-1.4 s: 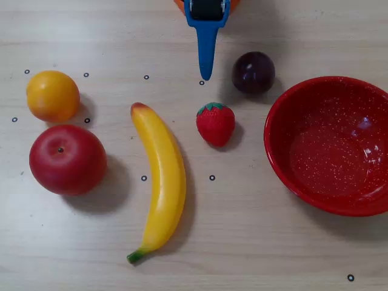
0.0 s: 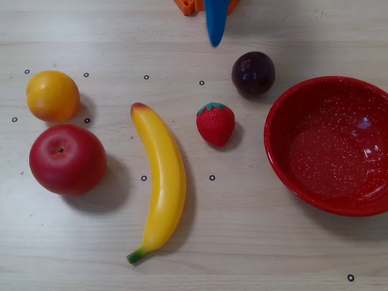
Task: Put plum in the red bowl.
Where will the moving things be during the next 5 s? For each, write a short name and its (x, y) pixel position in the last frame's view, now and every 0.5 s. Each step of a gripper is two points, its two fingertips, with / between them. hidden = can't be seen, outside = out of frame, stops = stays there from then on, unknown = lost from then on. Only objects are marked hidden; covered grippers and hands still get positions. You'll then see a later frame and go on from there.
blue robot gripper: (215, 46)/(215, 44) (243, 47)/(242, 44) (259, 59)/(257, 48) (258, 79)/(255, 55) (259, 96)/(256, 61) (261, 111)/(259, 69) (265, 124)/(263, 76) (260, 122)/(261, 76) (255, 121)/(258, 76) (250, 119)/(256, 76) (247, 116)/(255, 75)

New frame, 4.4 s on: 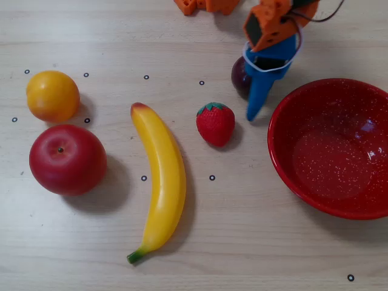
dark purple plum: (253, 75) (253, 75) (253, 76) (257, 61) (261, 46) (279, 56) (317, 102) (338, 132) (328, 144) (310, 154) (315, 156)
blue robot gripper: (250, 120)/(256, 76) (247, 117)/(256, 76) (245, 112)/(255, 74) (253, 96)/(258, 62) (262, 81)/(260, 51) (288, 89)/(273, 60) (341, 131)/(300, 101) (366, 158)/(317, 129) (359, 112)/(326, 95) (342, 46)/(333, 44) (253, 12)/(251, 10)

